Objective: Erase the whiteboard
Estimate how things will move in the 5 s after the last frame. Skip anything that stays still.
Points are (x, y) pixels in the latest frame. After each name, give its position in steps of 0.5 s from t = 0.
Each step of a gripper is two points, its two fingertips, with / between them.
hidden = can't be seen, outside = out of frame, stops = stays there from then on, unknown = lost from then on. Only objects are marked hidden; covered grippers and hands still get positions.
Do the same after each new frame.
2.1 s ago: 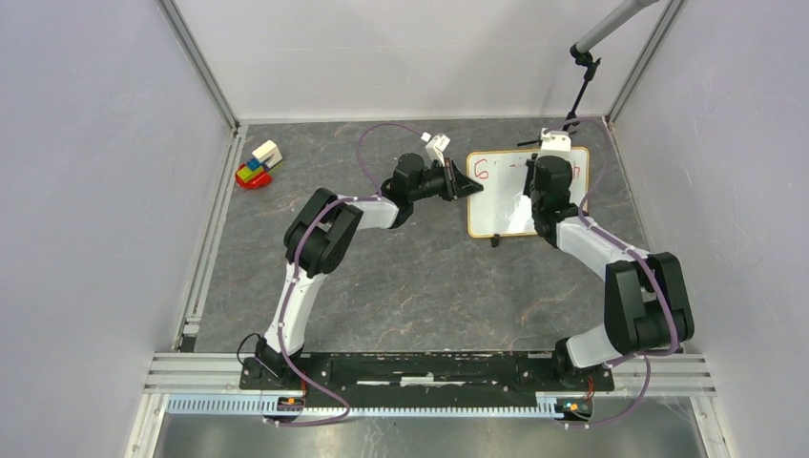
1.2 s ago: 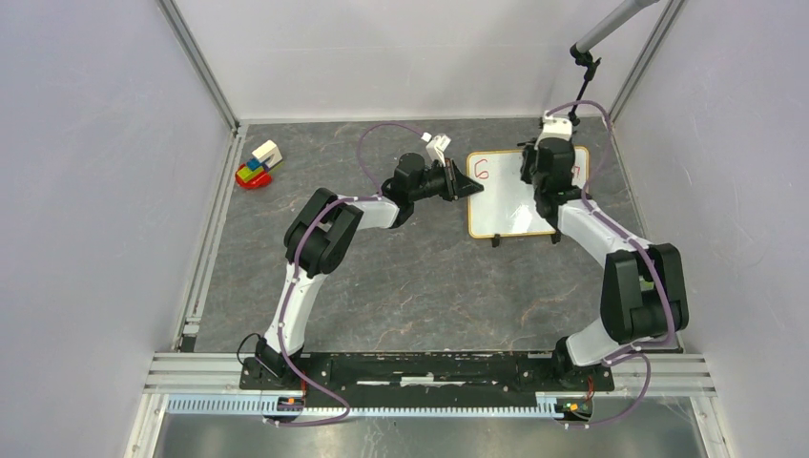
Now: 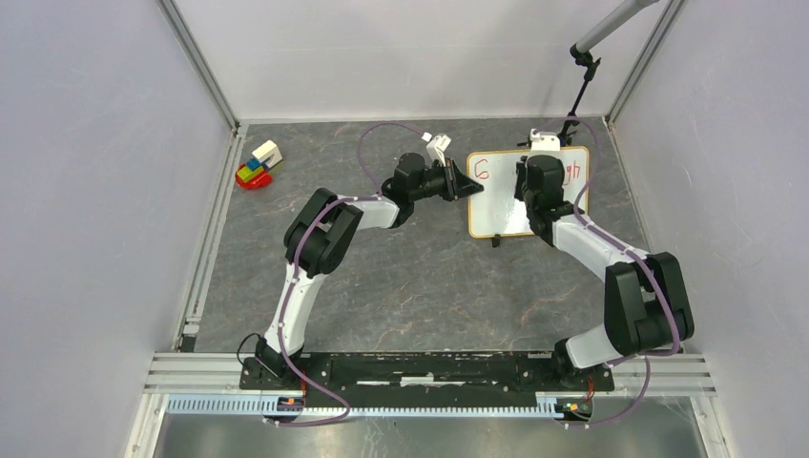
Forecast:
robot's right gripper: (523, 179)/(528, 179) (486, 176)/(490, 175) (513, 173)/(518, 172) (492, 179)/(497, 178) (492, 171)/(496, 170) (489, 173)/(494, 172) (492, 163)/(496, 162) (482, 165)/(486, 164) (512, 159)/(517, 159) (518, 185)/(523, 185) (549, 170)/(553, 171)

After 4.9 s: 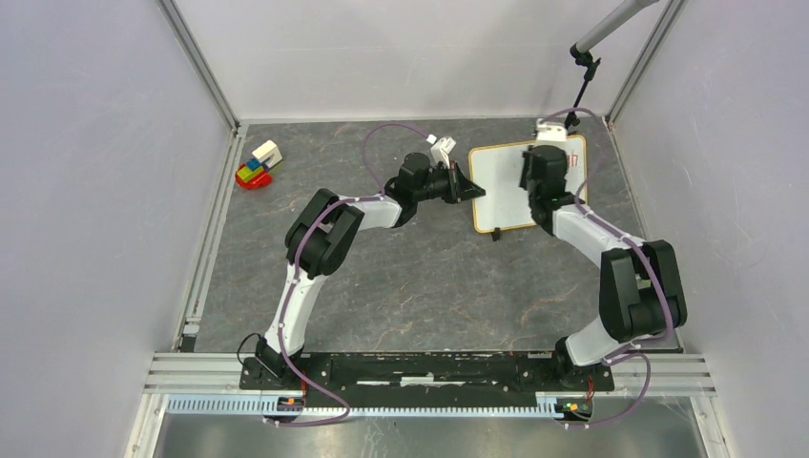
blue bone-shaped eraser: hidden hidden (529, 153) (527, 150) (551, 170) (552, 162) (562, 142) (570, 167) (564, 134) stops
robot's right gripper: (531, 168)/(536, 168) (545, 180)/(550, 181) (554, 158)/(558, 159) (538, 159)/(542, 160) (562, 160)/(566, 162) (538, 173)/(542, 175) (566, 145)/(570, 147) (567, 173)/(570, 175) (566, 132)/(569, 135) (571, 174)/(573, 176) (568, 140)/(571, 142)

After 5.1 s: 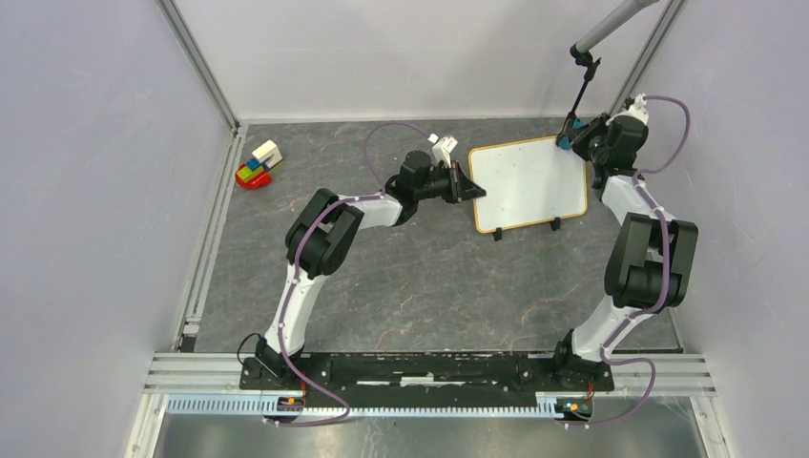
blue bone-shaped eraser: (570, 134) (571, 182) (546, 159) (539, 219) (501, 209) (533, 224) (525, 202) (546, 201) (536, 214) (510, 239) (492, 293)
robot's left gripper: (482, 192)/(483, 192) (482, 192)/(483, 192) (482, 192)/(483, 192) (481, 192)/(482, 193) (481, 193)/(482, 193) (481, 193)/(481, 193) (481, 193)/(482, 193) (481, 193)/(482, 193) (481, 193)/(481, 193) (465, 201)/(477, 202) (419, 194)/(434, 197)
robot's right gripper: (572, 134)/(575, 136) (574, 181)/(577, 184) (550, 155)/(553, 157) (538, 219)/(542, 220) (497, 208)/(501, 207) (531, 223)/(535, 225) (522, 201)/(526, 202) (556, 202)/(560, 205) (558, 199)/(561, 202) (511, 234)/(515, 234) (490, 292)/(495, 291)

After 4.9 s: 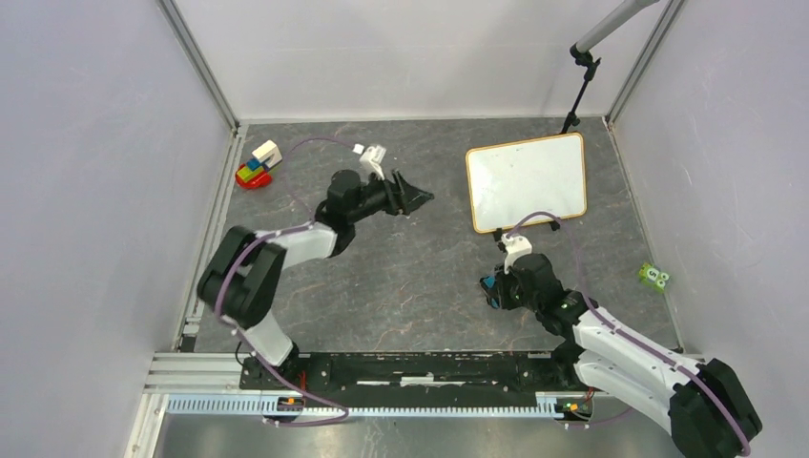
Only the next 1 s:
robot's left gripper: (420, 194)/(435, 196) (394, 216)/(410, 221) (349, 172)/(370, 193)
robot's right gripper: (490, 292)/(495, 291) (476, 299)/(506, 284) (518, 227)/(559, 212)

